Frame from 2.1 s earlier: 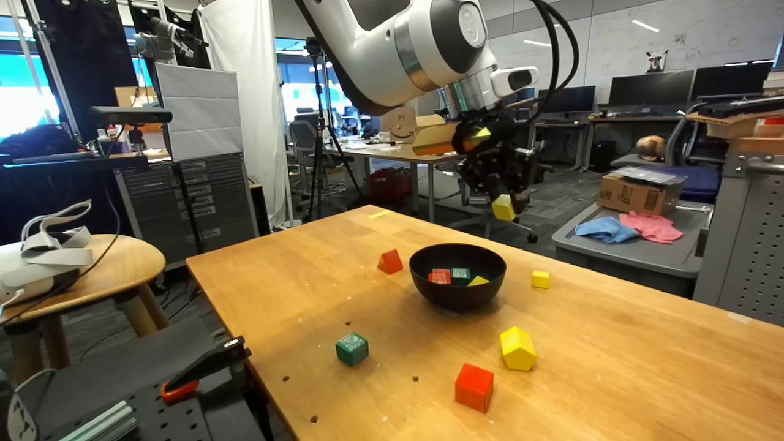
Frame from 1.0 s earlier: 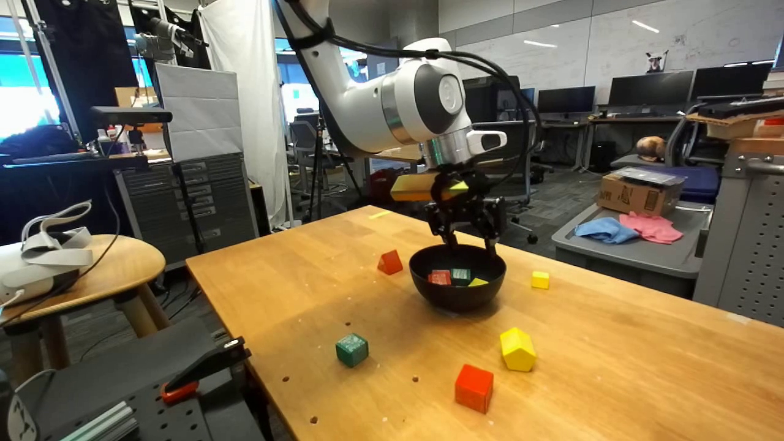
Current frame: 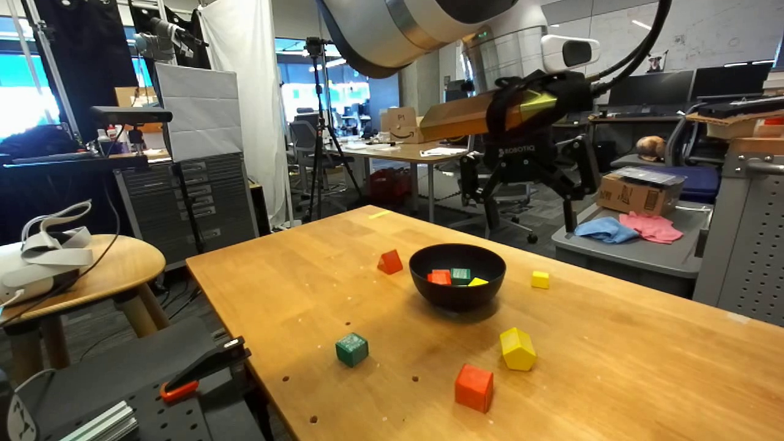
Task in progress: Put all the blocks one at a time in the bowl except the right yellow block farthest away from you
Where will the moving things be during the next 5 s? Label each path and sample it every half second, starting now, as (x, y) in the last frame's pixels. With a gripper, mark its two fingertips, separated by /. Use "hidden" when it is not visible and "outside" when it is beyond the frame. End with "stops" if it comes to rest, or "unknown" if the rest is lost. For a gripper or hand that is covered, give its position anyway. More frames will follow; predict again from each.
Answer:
yellow pentagonal block: (517, 349) (517, 349) (517, 349) (517, 349) (522, 337) (537, 281) (504, 214) (468, 242) (469, 270) (474, 269) (479, 269)
gripper: (570, 230)/(498, 229) (552, 272)/(486, 265) (557, 319)/(490, 309) (551, 356)/(486, 340) (535, 359)/(501, 350) (567, 284)/(531, 285) (517, 204)/(489, 211) (479, 244)/(454, 247) (497, 229)/(454, 234) (532, 195)/(471, 199) (548, 214)/(479, 215)

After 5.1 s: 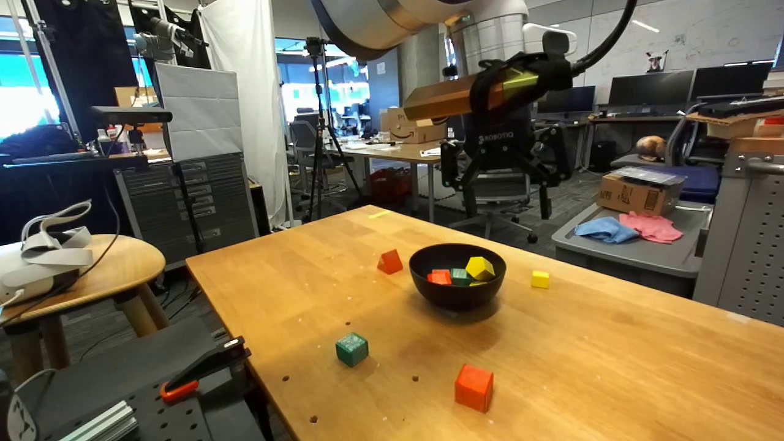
red cube block: (474, 387) (474, 387) (474, 387) (474, 387) hidden (480, 390) hidden (482, 388) (483, 388) (485, 388) (471, 294)
gripper: (546, 217)/(476, 218) (492, 305)/(422, 289) (476, 392)/(413, 350) (488, 394)/(430, 353) (477, 418)/(436, 388) (465, 408)/(454, 400) (501, 430)/(456, 400) (521, 412)/(456, 377) (516, 406)/(466, 380) (503, 401)/(473, 388) (490, 297)/(463, 295)

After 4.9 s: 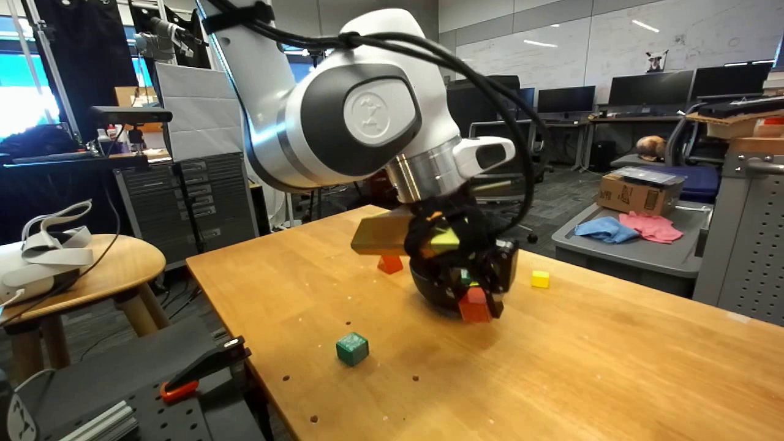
red cube block: (475, 305) (446, 230) (426, 269) stops
gripper: (496, 315)/(468, 312) (462, 230)/(441, 232) (461, 222)/(423, 222) (488, 220)/(437, 221) (475, 239)/(422, 233) (432, 327)/(380, 298) (417, 316)/(371, 295) (383, 353)/(343, 338) (371, 356)/(335, 342) (374, 363)/(354, 352) (372, 353)/(355, 344)

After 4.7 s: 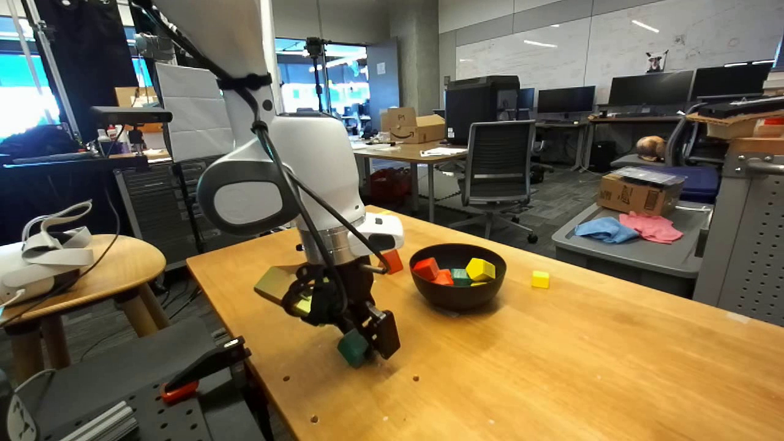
green cube block: (354, 348) (359, 326) (388, 295) (458, 237) (479, 186) (476, 189) (473, 221) (471, 258) (469, 281) stops
gripper: (372, 361)/(355, 351) (372, 342)/(355, 333) (405, 312)/(388, 306) (479, 252)/(458, 250) (495, 199)/(473, 200) (490, 204)/(468, 203) (481, 232)/(460, 229) (486, 240)/(451, 234) (489, 228)/(443, 224) (489, 231)/(444, 226) (487, 222)/(447, 217)

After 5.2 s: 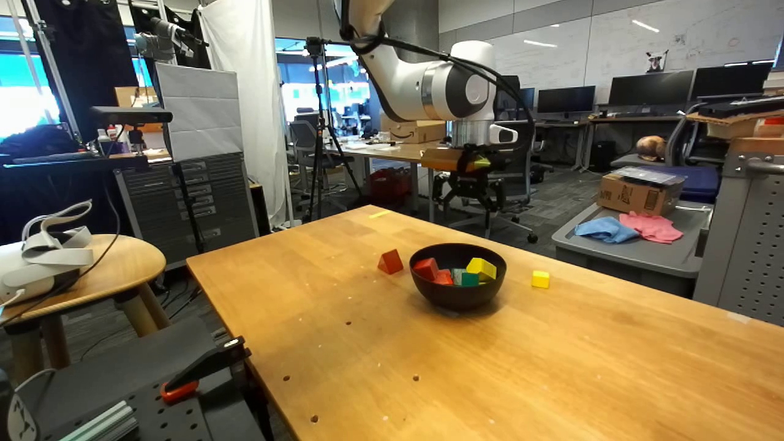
red hexagonal block: hidden hidden hidden hidden hidden hidden (479, 212) (465, 229) (452, 258) stops
gripper: (488, 228)/(449, 222) (500, 244)/(462, 239) (515, 253)/(476, 247) (507, 261)/(468, 253) (492, 270)/(465, 264) (488, 262)/(471, 259) (492, 211)/(474, 210) (477, 237)/(458, 234) (481, 246)/(442, 238) (478, 214)/(431, 209) (461, 218)/(417, 209)

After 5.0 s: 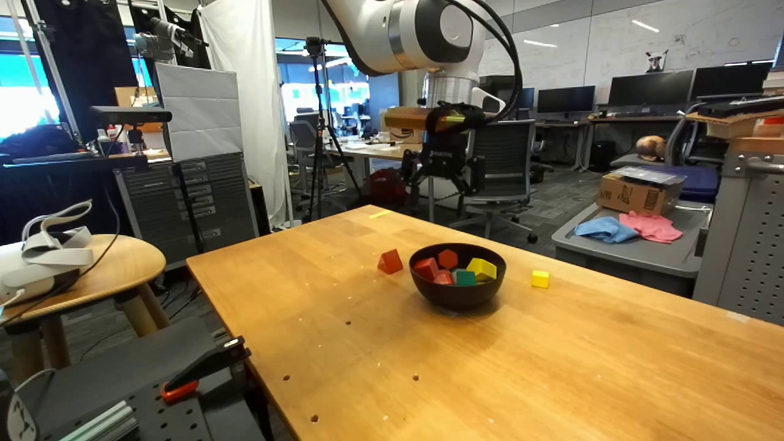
gripper: (461, 218)/(417, 209) (407, 216)/(373, 207) (401, 226)/(369, 220) (397, 246)/(366, 239) (400, 262)/(371, 255) (393, 269)/(378, 264) (392, 254)/(386, 252) (402, 253)/(382, 251) (402, 249)/(370, 244) (406, 257)/(374, 251) (411, 262)/(384, 256)

